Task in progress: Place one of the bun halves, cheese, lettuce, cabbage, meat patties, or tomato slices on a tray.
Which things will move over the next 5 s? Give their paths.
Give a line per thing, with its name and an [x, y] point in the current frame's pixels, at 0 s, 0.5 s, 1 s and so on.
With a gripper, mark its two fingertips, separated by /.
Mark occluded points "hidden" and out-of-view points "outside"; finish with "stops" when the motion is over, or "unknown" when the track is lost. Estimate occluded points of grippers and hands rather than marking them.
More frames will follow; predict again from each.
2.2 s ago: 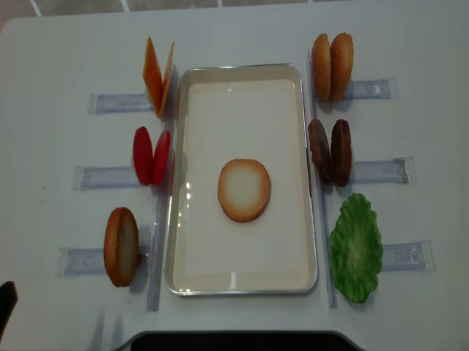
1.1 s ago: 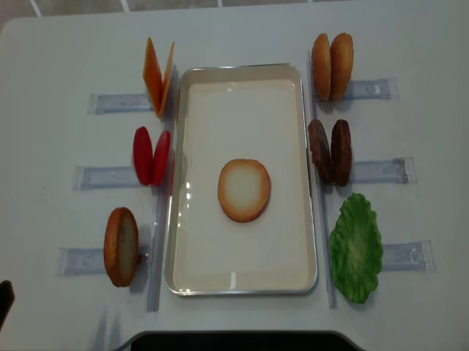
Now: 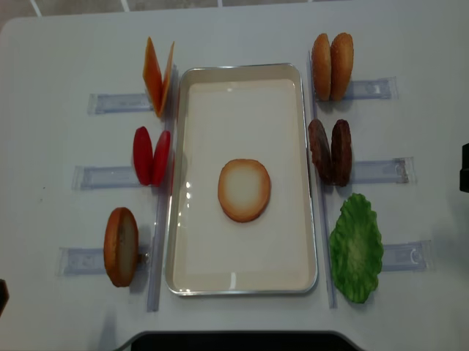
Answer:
green lettuce leaf: [358, 247] [358, 247] [358, 247] [358, 249] [357, 246] [355, 233] [356, 194] [352, 171] [293, 153] [238, 155] [230, 167]
right gripper: outside [392, 218]/[409, 227] [355, 229]/[369, 236] [355, 234]/[367, 240] [355, 231]/[367, 236] [356, 211]/[368, 216] [354, 165]/[365, 172] [351, 140]/[360, 147] [296, 124]/[303, 133] [240, 129]/[244, 139] [228, 140]/[233, 151]

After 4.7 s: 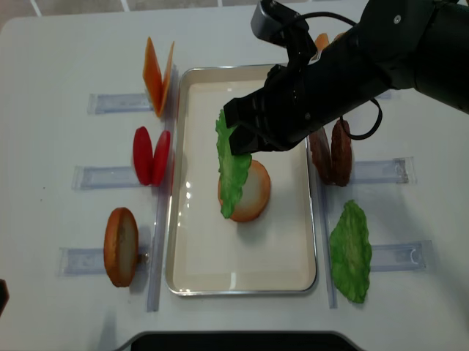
green lettuce leaf: [232, 163] [229, 171] [228, 179] [233, 185] [239, 191] stops
right gripper: [230, 136]/[234, 147] [226, 143]/[231, 154] [224, 152]/[230, 161] [231, 158]/[242, 172] [246, 146]/[266, 151] [275, 110]/[293, 127] [325, 59]/[346, 84] outside outside outside outside

